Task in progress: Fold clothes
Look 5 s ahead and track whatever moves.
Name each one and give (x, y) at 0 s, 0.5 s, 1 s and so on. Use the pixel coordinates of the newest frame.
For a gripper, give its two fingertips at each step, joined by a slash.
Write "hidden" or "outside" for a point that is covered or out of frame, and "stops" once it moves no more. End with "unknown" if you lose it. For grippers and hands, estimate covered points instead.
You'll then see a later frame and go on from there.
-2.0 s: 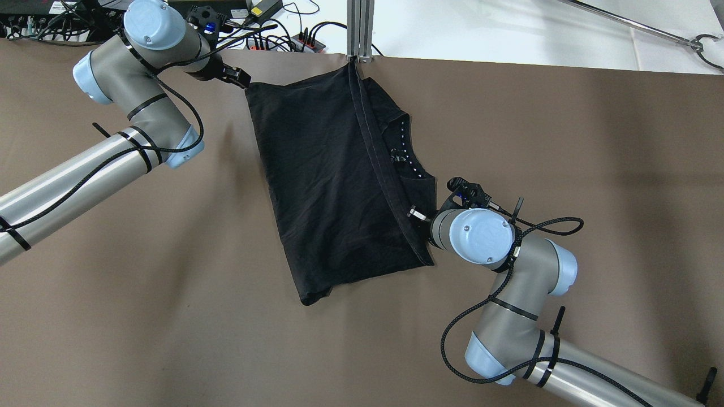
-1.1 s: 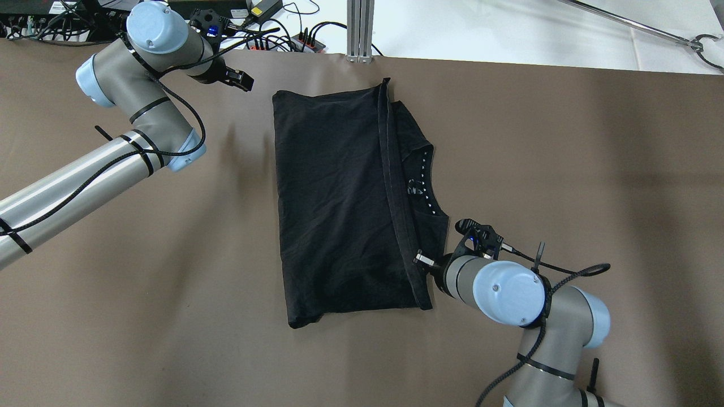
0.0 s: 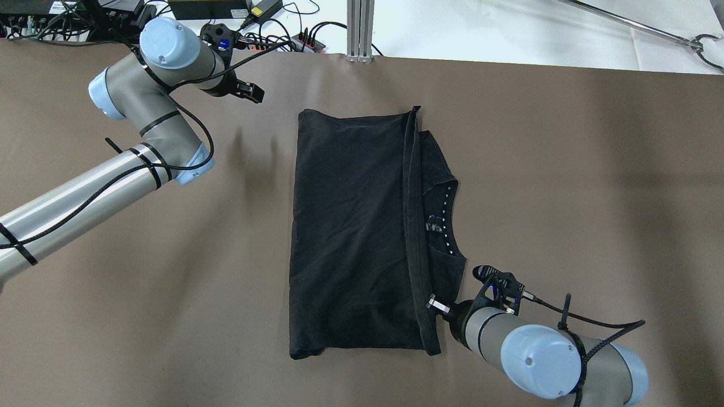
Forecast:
robot's left gripper: (225, 90)/(258, 99) (226, 89)/(259, 99) (228, 94)/(261, 103) (228, 96)/(261, 105) (229, 97)/(262, 106) (230, 97)/(262, 107) stops
robot's right gripper: (440, 305)/(442, 307) (424, 280)/(457, 293) (408, 257)/(450, 266) (404, 248)/(444, 252) (410, 234)/(449, 233) (419, 233)/(458, 230) (447, 234)/(485, 227) (435, 240)/(476, 233) (396, 280)/(437, 270) (401, 315)/(436, 302) (413, 329)/(440, 317)

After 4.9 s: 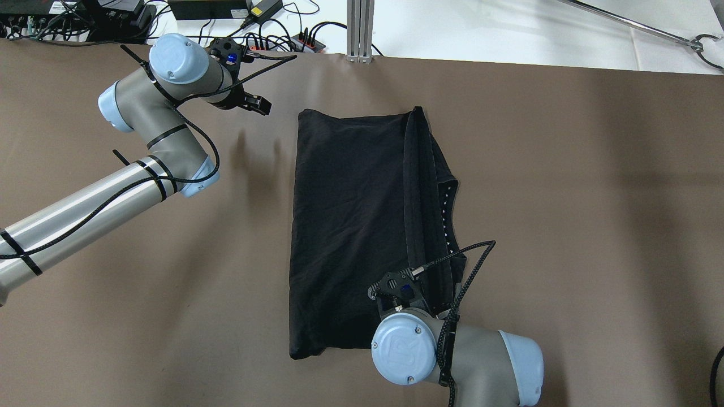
black T-shirt: (369, 233) (369, 233) (369, 233) (369, 233) (369, 233) (369, 233) (377, 245) stops
robot's right gripper: (409, 328)/(437, 315) (423, 332)/(445, 321) (424, 332)/(442, 322) (427, 335)/(437, 329) (431, 332)/(431, 332) (454, 337)/(455, 337) (458, 351)/(461, 349) (433, 329)/(471, 315) (421, 280)/(461, 269) (423, 266)/(462, 257) (434, 267)/(472, 256)

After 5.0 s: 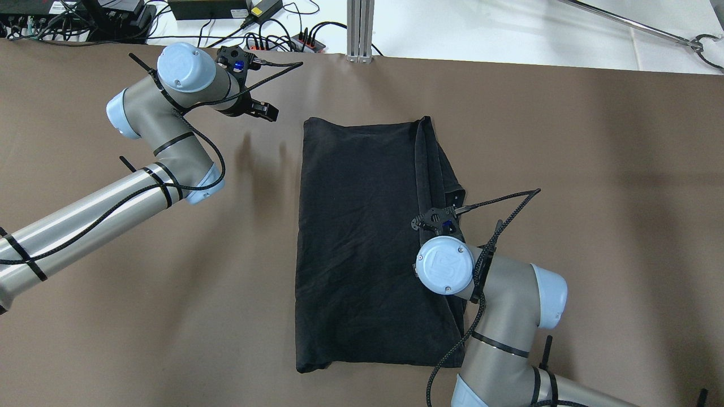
black T-shirt: (377, 245) (377, 245) (377, 245) (377, 245) (377, 245) (377, 245) (377, 245) (377, 245) (377, 245) (359, 234) (334, 219)
robot's left gripper: (240, 109)/(272, 118) (241, 110)/(273, 119) (242, 111)/(274, 120) (241, 112)/(273, 121) (238, 114)/(270, 123) (239, 115)/(270, 124) (253, 135)/(286, 137) (286, 181)/(317, 178) (302, 187)/(315, 186) (299, 176)/(300, 176) (269, 155)/(270, 155)
robot's right gripper: (434, 266)/(473, 256) (472, 255)/(511, 243) (450, 236)/(490, 225) (422, 208)/(459, 200) (436, 189)/(473, 182) (452, 181)/(488, 174) (441, 171)/(478, 164) stops

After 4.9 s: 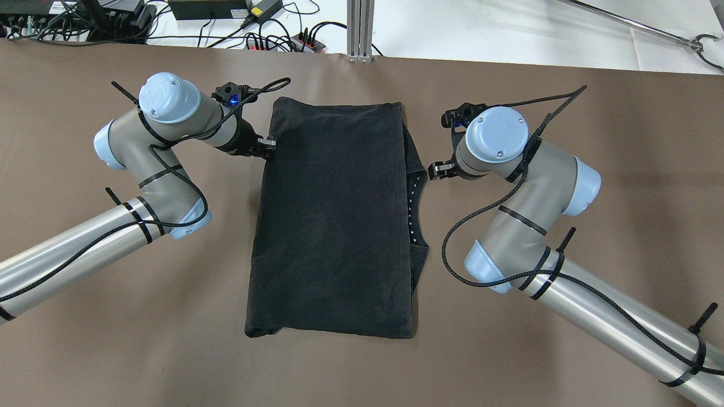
robot's left gripper: (272, 157)/(273, 157) (251, 149)/(261, 149) (193, 183)/(224, 178) (213, 266)/(244, 251) (228, 299)/(256, 279) (237, 320)/(265, 299) (241, 322)/(267, 301) (239, 318)/(259, 300) (249, 322)/(259, 314) (253, 318)/(254, 318) (252, 316)/(253, 315)
robot's right gripper: (443, 175)/(480, 168) (440, 176)/(478, 168) (438, 177)/(477, 169) (429, 178)/(469, 174) (417, 172)/(455, 187) (414, 158)/(440, 189) (417, 155)/(438, 190) (414, 160)/(435, 195) (414, 162)/(435, 196) (409, 191)/(431, 223) (404, 250)/(429, 277)

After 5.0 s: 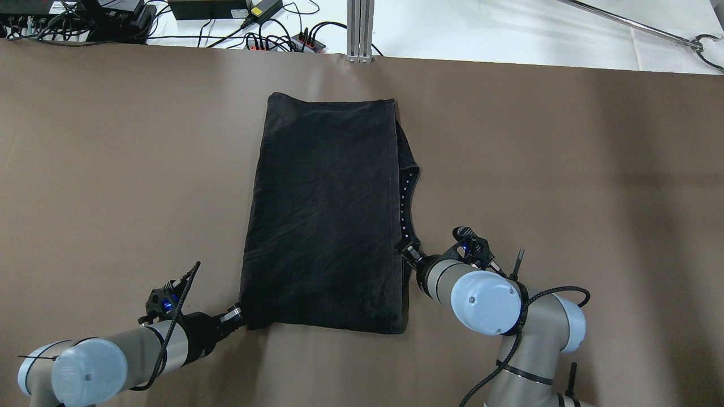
black T-shirt: (329, 216) (329, 216) (329, 216) (329, 216) (330, 217) (331, 218) (335, 228) (348, 259) (360, 290) (361, 271) (361, 244)
robot's left gripper: (252, 316)/(253, 315) (253, 318)/(254, 317) (253, 319)/(254, 318) (252, 318)/(253, 317) (253, 318)/(254, 318) (256, 317)/(257, 317) (263, 315)/(264, 314) (266, 344)/(267, 344) (271, 344)/(272, 343) (287, 257)/(289, 256) (294, 202)/(296, 201)
robot's right gripper: (404, 251)/(429, 278) (399, 263)/(422, 289) (397, 262)/(415, 286) (393, 265)/(403, 281) (391, 277)/(396, 283) (389, 278)/(392, 282) (391, 277)/(393, 280) (409, 328)/(412, 331) (420, 361)/(424, 364) (422, 294)/(425, 297) (433, 250)/(436, 253)

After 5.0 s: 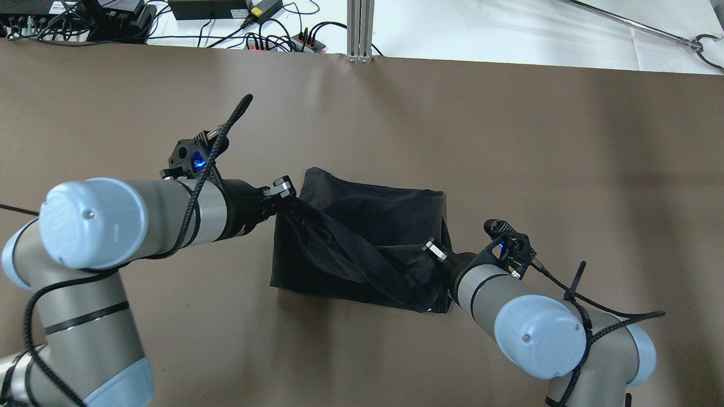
black T-shirt: (361, 243) (359, 232) (360, 222) (360, 218) (360, 217) (360, 217) (360, 217) (361, 216) (363, 214) stops
robot's left gripper: (295, 200)/(297, 199) (322, 150)/(323, 150) (327, 124)/(328, 124) (327, 123)/(329, 122) (322, 95)/(351, 80) (312, 93)/(348, 74) (304, 97)/(339, 79) (293, 104)/(328, 86) (289, 107)/(324, 89) (281, 112)/(316, 94) (217, 131)/(253, 121)
robot's right gripper: (433, 249)/(436, 252) (436, 237)/(439, 239) (431, 227)/(435, 229) (421, 213)/(429, 219) (406, 179)/(438, 202) (381, 220)/(406, 234) (389, 239)/(389, 239) (414, 175)/(414, 175) (441, 125)/(441, 125) (437, 122)/(447, 125) (482, 152)/(519, 151)

